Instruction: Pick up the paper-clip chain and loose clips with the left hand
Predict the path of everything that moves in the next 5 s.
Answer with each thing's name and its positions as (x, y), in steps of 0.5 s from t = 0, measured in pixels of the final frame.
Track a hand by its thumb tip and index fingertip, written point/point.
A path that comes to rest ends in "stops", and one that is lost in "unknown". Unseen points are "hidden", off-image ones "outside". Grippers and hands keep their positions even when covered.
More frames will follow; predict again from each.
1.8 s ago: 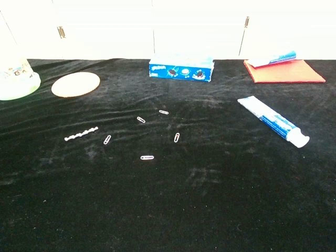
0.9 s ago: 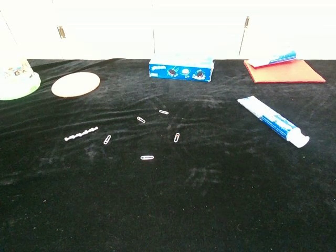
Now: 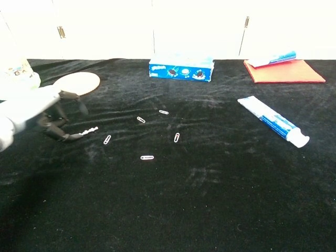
silver beaded chain: (81, 134) (81, 134) (81, 134) (81, 134) (77, 131) (76, 122) (96, 120) (121, 128) (121, 129) (123, 131) (141, 137)
pale pink paper clip: (107, 140) (107, 140) (107, 140) (107, 140) (107, 140) (107, 140) (107, 140) (107, 140) (106, 140) (111, 140) (128, 147)
left robot hand: (82, 135)/(87, 114) (103, 133)/(104, 121) (94, 134)/(96, 124) (91, 135)/(90, 128) (87, 132)/(83, 127) (86, 123)/(83, 117) (106, 120)/(102, 115) (129, 128)/(126, 123) (129, 129)/(126, 124) (132, 130)/(129, 126) (150, 137)/(147, 132)

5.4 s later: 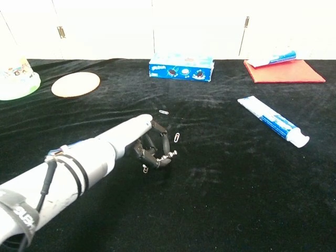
silver beaded chain: (160, 160) (160, 150) (158, 134) (160, 119) (154, 109) (151, 110) (132, 105) (67, 111) (68, 115) (82, 133) (82, 133)
pale pink paper clip: (145, 169) (147, 158) (147, 143) (151, 128) (145, 117) (143, 119) (123, 113) hidden hidden (67, 135) (67, 135)
pale pink paper clip: hidden (144, 153) (144, 139) (148, 125) (143, 114) (140, 115) (120, 110) hidden hidden (66, 132) (66, 132)
pale pink paper clip: hidden hidden hidden hidden (141, 120) (139, 117) (119, 109) hidden hidden (67, 132) (67, 132)
left robot hand: (170, 160)/(167, 154) (170, 150)/(167, 145) (167, 134)/(164, 129) (169, 119)/(166, 115) (162, 108)/(159, 104) (159, 109)/(156, 106) (142, 105)/(140, 100) (81, 112)/(78, 107) (82, 117)/(80, 111) (80, 120)/(85, 61) outside

